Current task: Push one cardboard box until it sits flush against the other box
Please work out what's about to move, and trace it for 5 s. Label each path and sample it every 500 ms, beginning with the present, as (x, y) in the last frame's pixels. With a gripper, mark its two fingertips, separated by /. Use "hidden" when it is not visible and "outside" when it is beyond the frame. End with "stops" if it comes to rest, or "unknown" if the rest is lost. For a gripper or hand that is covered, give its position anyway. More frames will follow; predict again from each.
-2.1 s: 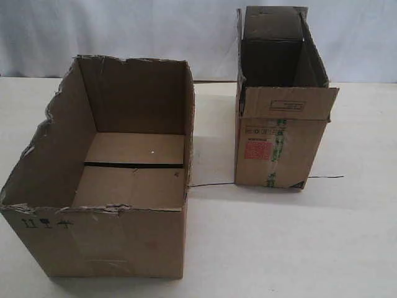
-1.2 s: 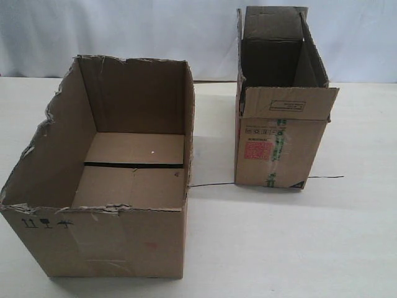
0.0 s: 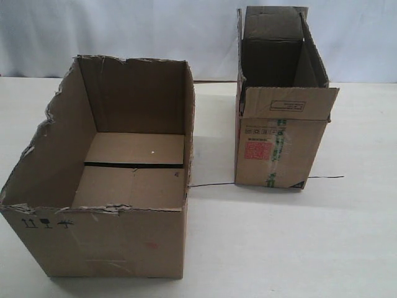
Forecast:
wide torn-edged cardboard box: (110, 171) (110, 171) (110, 171) (110, 171) (110, 171) (116, 161) (137, 132) (133, 119) (124, 110) stops
robot's left gripper: outside outside outside outside (45, 280)/(45, 280) (112, 235)/(112, 235) (149, 186)/(149, 186) (125, 183)/(125, 183) (110, 155)/(110, 155) (106, 136)/(106, 136) outside

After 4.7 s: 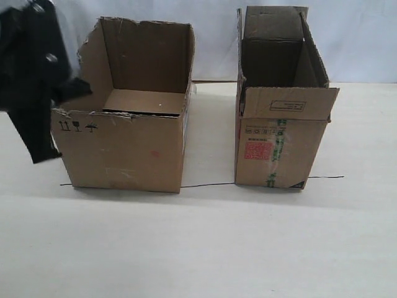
wide torn-edged cardboard box: (124, 108) (124, 108) (124, 108) (124, 108) (127, 108) (149, 105) (157, 104) (165, 104) (171, 104) (183, 104) (189, 105)
narrow cardboard box with green tape: (280, 99) (280, 99) (280, 99) (280, 99) (280, 99) (280, 99) (280, 99) (280, 99) (280, 99) (290, 99) (298, 99)
robot's left gripper: (87, 89)/(87, 89) outside (42, 97)/(42, 97) (50, 101)/(50, 101) (79, 102)/(79, 102) (100, 98)/(100, 98) (117, 99)/(117, 99) (120, 98)/(120, 98) (123, 100)/(123, 100) (133, 103)/(133, 103) (140, 89)/(140, 89)

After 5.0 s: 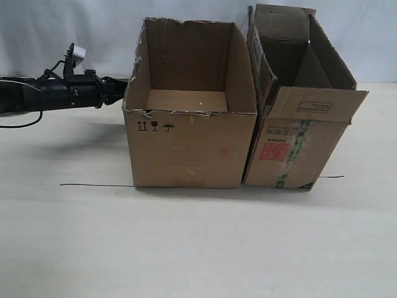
robot's left gripper: (140, 88)/(140, 88) (130, 85)/(130, 85) (117, 81)/(117, 81) (83, 74)/(83, 74) (60, 42)/(60, 42) (14, 30)/(14, 30) outside outside outside outside outside

